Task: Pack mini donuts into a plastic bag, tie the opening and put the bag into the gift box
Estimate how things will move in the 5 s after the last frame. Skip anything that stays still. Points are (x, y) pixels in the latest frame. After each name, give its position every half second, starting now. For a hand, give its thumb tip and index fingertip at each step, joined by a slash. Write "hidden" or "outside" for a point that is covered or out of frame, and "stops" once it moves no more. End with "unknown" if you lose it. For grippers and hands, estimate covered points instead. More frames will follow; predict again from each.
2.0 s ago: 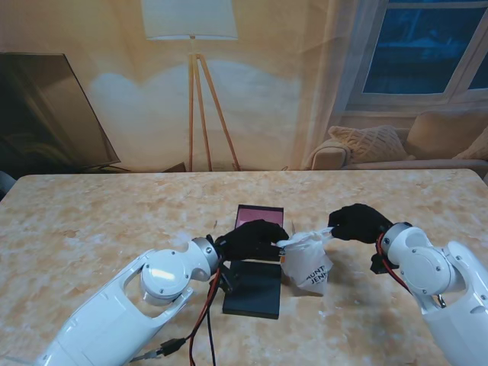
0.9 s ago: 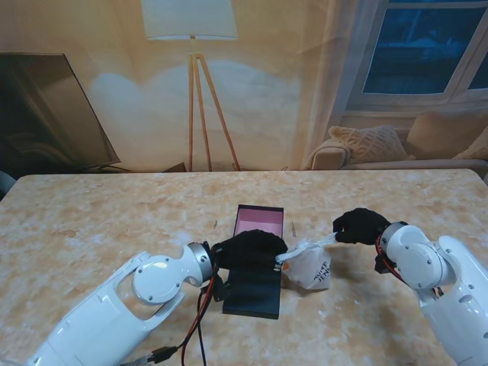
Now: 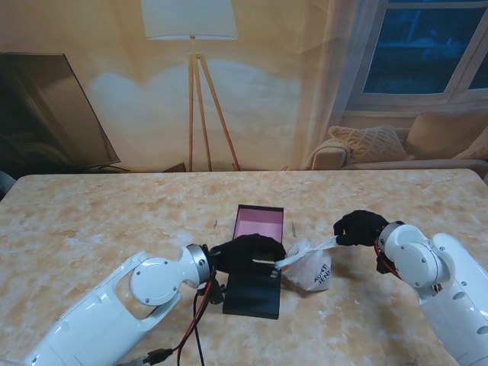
white plastic bag of donuts: (307, 265) (307, 265) (306, 269) (306, 269) (305, 274) (304, 275) (305, 279) (306, 283) (306, 280) (297, 253) (276, 222)
left robot hand: (276, 273)/(284, 256) (274, 273)/(282, 257) (276, 267)/(286, 248) (285, 269)/(295, 245) (291, 272)/(300, 245) (290, 279)/(303, 252) (291, 282)/(304, 263) (295, 281)/(304, 268) (300, 274)/(306, 262) (294, 245)/(300, 231) (273, 213)/(278, 200)
right robot hand: (337, 241)/(335, 233) (336, 240)/(334, 233) (332, 245)/(329, 237) (331, 239)/(328, 231) (332, 234)/(330, 225) (331, 227)/(332, 219) (332, 224)/(334, 219) (333, 225)/(335, 220) (333, 225)/(334, 220) (324, 227)/(325, 221) (312, 231)/(313, 225)

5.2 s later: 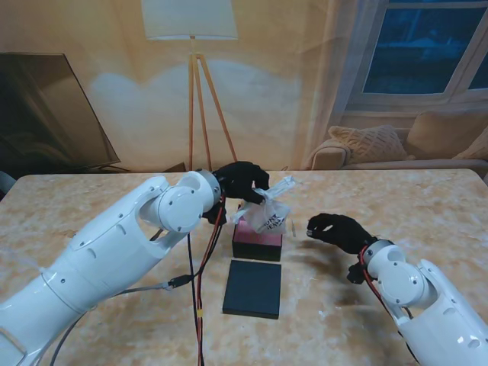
white plastic bag of donuts: (265, 210) (258, 208) (260, 214) (264, 221) (264, 225) (261, 228) (260, 229) (259, 229) (259, 230) stops
left robot hand: (263, 202)/(267, 189) (256, 199)/(259, 187) (260, 205)/(262, 193) (264, 212)/(267, 200) (262, 218)/(266, 206) (255, 222)/(264, 209) (256, 219)/(266, 205) (257, 217)/(268, 202) (246, 226)/(263, 217) (253, 230)/(268, 224) (264, 228)/(276, 224)

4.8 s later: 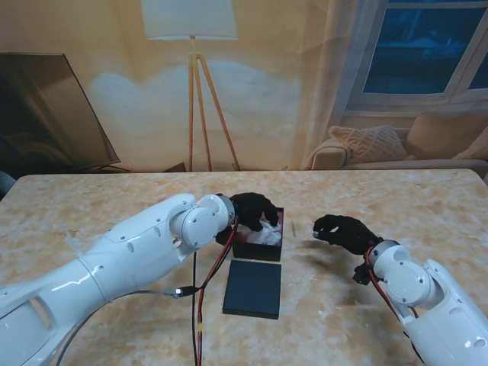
left robot hand: (261, 229)/(274, 225) (264, 228)/(273, 223) (248, 229)/(253, 221) (246, 238)/(249, 231) (254, 238)/(259, 233) (260, 237)/(265, 232) (262, 233)/(268, 229) (259, 232)/(269, 231) (259, 234)/(269, 230) (259, 238)/(267, 233) (259, 240)/(267, 237)

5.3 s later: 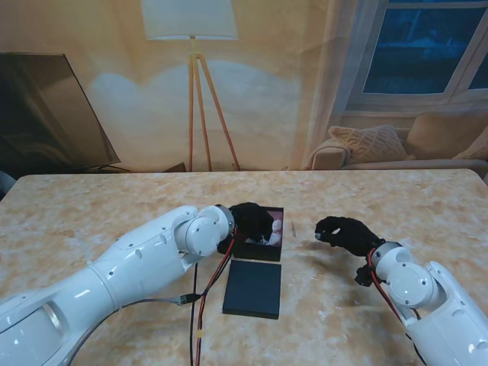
left robot hand: (259, 241)/(268, 239) (261, 239)/(267, 236) (264, 237)/(266, 232) (262, 236)/(264, 230) (264, 245)/(267, 238) (266, 254)/(269, 245) (271, 258)/(274, 245) (269, 256)/(274, 245) (270, 254)/(275, 244) (270, 250)/(276, 241) (269, 244)/(277, 238)

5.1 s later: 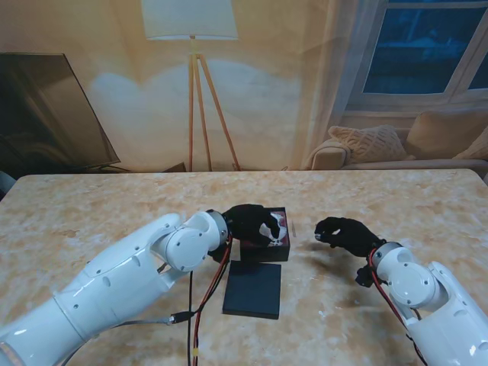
black square box lid: (252, 289) (252, 289) (252, 289) (252, 289) (252, 289) (256, 290) (265, 292) stops
left robot hand: (269, 243)/(277, 237) (259, 241)/(268, 231) (222, 248)/(227, 235) (213, 267)/(218, 259) (213, 281)/(219, 278) (223, 286)/(229, 284) (230, 291)/(236, 289) (233, 291)/(239, 290) (232, 288)/(237, 287) (234, 288)/(239, 284) (236, 287)/(241, 283)
right robot hand: (315, 236)/(316, 230) (312, 240)/(314, 234) (310, 264)/(302, 262) (306, 274)/(296, 275) (303, 278)/(293, 281) stops

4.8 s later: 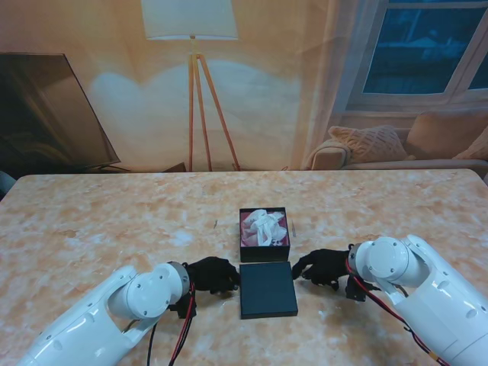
black square box lid: (268, 290) (268, 290) (268, 289) (268, 291) (269, 293) (270, 293) (271, 292) (272, 285) (271, 271) (270, 252) (268, 244)
left robot hand: (236, 287)/(240, 283) (236, 287)/(241, 283) (236, 287)/(240, 283) (236, 287)/(241, 282) (236, 289)/(241, 282) (236, 289)/(242, 282) (237, 287)/(242, 280) (238, 281)/(244, 273) (237, 266)/(243, 259) (239, 248)/(243, 240) (239, 237)/(242, 230)
right robot hand: (303, 275)/(293, 278) (302, 274)/(293, 277) (302, 273)/(293, 276) (303, 275)/(294, 278) (304, 276)/(295, 278) (304, 274)/(296, 276) (305, 272)/(297, 273) (306, 264)/(298, 266) (305, 252)/(297, 254) (303, 235)/(297, 237) (303, 227)/(295, 230)

